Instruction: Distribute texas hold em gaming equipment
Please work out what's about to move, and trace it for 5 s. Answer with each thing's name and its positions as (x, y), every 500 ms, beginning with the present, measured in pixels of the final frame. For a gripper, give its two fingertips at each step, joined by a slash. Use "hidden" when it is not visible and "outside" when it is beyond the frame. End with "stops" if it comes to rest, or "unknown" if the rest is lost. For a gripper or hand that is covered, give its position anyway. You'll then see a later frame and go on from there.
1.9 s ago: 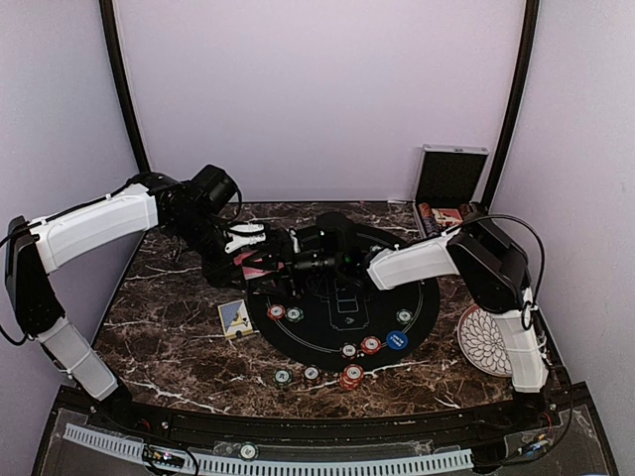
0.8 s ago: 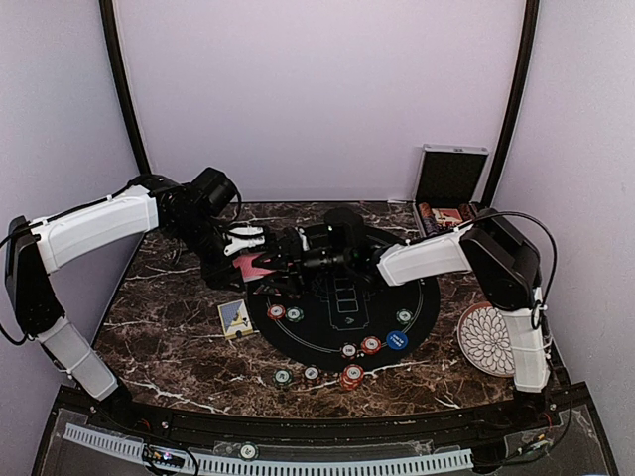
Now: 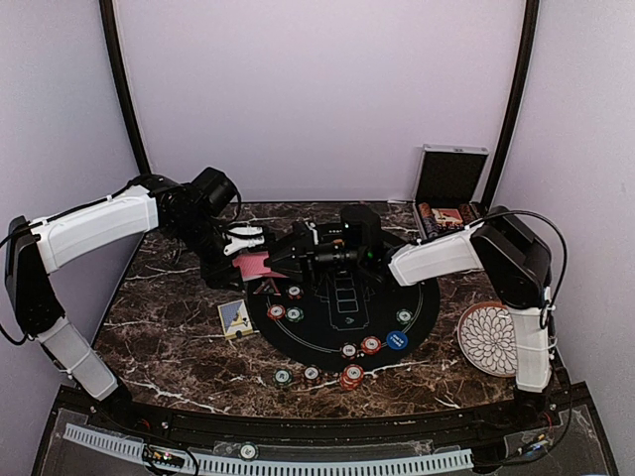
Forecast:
red-backed playing card: (257, 265) (277, 256) (310, 245) (337, 239) (339, 243) (340, 246) (340, 246) (340, 246) hidden hidden hidden
right gripper: (264, 262)/(270, 269) (292, 253)/(294, 257) (323, 241)/(325, 245) (348, 234)/(350, 238) (353, 226)/(363, 235) (349, 222)/(366, 236) (304, 238)/(320, 261) (267, 251)/(280, 280) (262, 251)/(272, 275) (250, 254)/(264, 272) (246, 257)/(255, 278)

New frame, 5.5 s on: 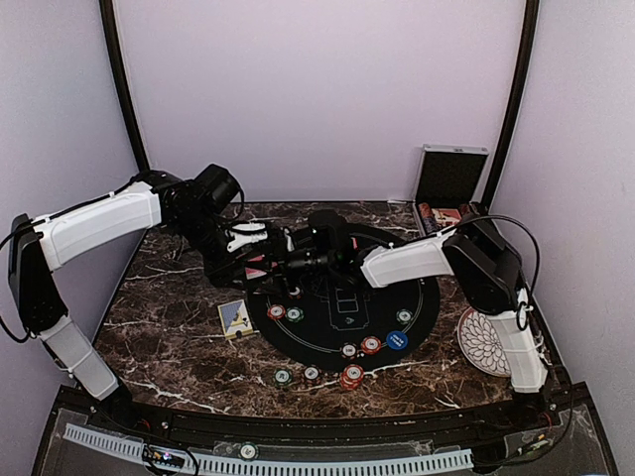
red-backed playing card: (254, 263) (255, 263) (257, 262) (260, 261) (280, 256) (327, 287) (343, 300) (357, 312) (364, 317) stops
right gripper: (242, 261)/(246, 285) (249, 258)/(260, 280) (257, 255)/(268, 264) (262, 256)/(265, 260) (289, 253)/(291, 258) (338, 281)/(341, 286) (356, 275)/(356, 288) (372, 267)/(370, 288) (367, 259)/(364, 284) (344, 252)/(341, 277) (322, 249)/(322, 274)

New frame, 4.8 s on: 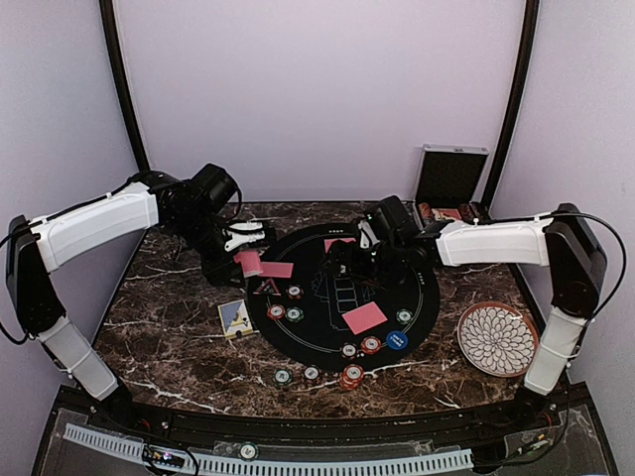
red-backed playing card: hidden hidden hidden hidden (252, 256) (253, 256) (253, 258) (254, 260) (258, 261) (267, 257) (281, 247)
right gripper: (328, 248)/(325, 273) (310, 251)/(316, 276) (291, 253)/(305, 279) (272, 253)/(285, 278) (253, 254)/(266, 278) (243, 257)/(250, 280) (243, 258)/(250, 281) (250, 257)/(259, 273) (259, 257)/(266, 264) (272, 251)/(275, 256) (287, 241)/(290, 245)

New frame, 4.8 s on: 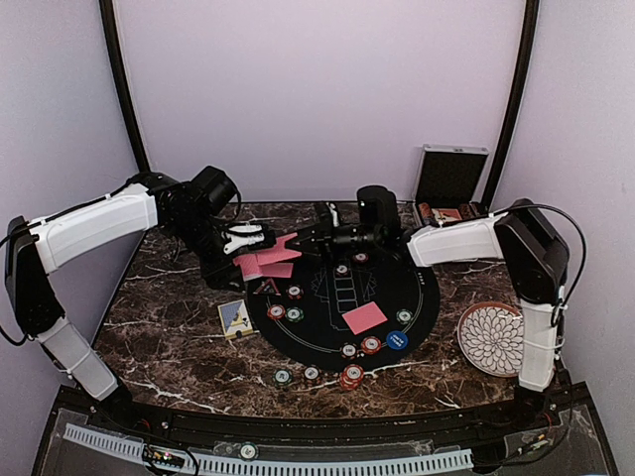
red-backed playing card: (279, 249) (286, 244) (276, 255) (277, 262) stops
right gripper: (285, 242)/(288, 247) (292, 238)/(295, 242) (279, 249)/(282, 253) (275, 248)/(291, 260) (290, 248)/(308, 269) (288, 244)/(304, 270) (264, 248)/(280, 273) (247, 253)/(259, 279) (240, 255)/(247, 280) (244, 257)/(254, 279) (249, 258)/(260, 276)

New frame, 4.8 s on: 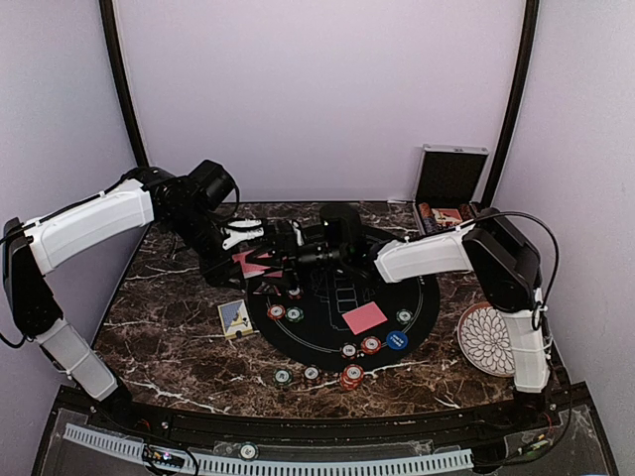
red-backed playing card: (251, 261) (253, 260) (256, 259) (285, 248) (331, 225) (334, 236) (335, 247) stops
right gripper: (246, 258)/(259, 279) (254, 257)/(262, 270) (262, 256)/(265, 261) (295, 240)/(297, 245) (339, 219)/(342, 223) (346, 227)/(350, 233) (347, 235)/(353, 243) (328, 240)/(342, 252) (308, 245)/(328, 261) (282, 249)/(299, 268) (255, 254)/(270, 275)

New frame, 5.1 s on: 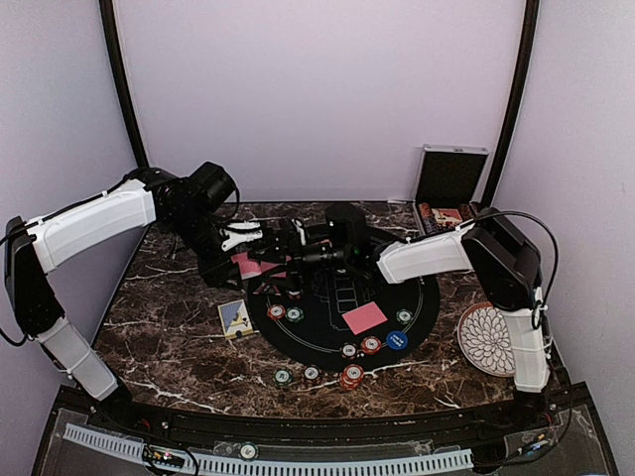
red-backed playing card: (248, 264) (249, 264) (250, 265) (252, 266) (256, 266) (268, 262) (317, 276) (356, 305) (364, 316) stops
right gripper: (248, 255)/(262, 277) (241, 261)/(246, 284) (239, 262)/(245, 286) (249, 261)/(259, 281) (261, 263)/(267, 271) (279, 258)/(282, 262) (327, 269)/(330, 273) (363, 295)/(366, 299) (377, 291)/(375, 307) (373, 258)/(371, 282) (362, 266)/(360, 292)

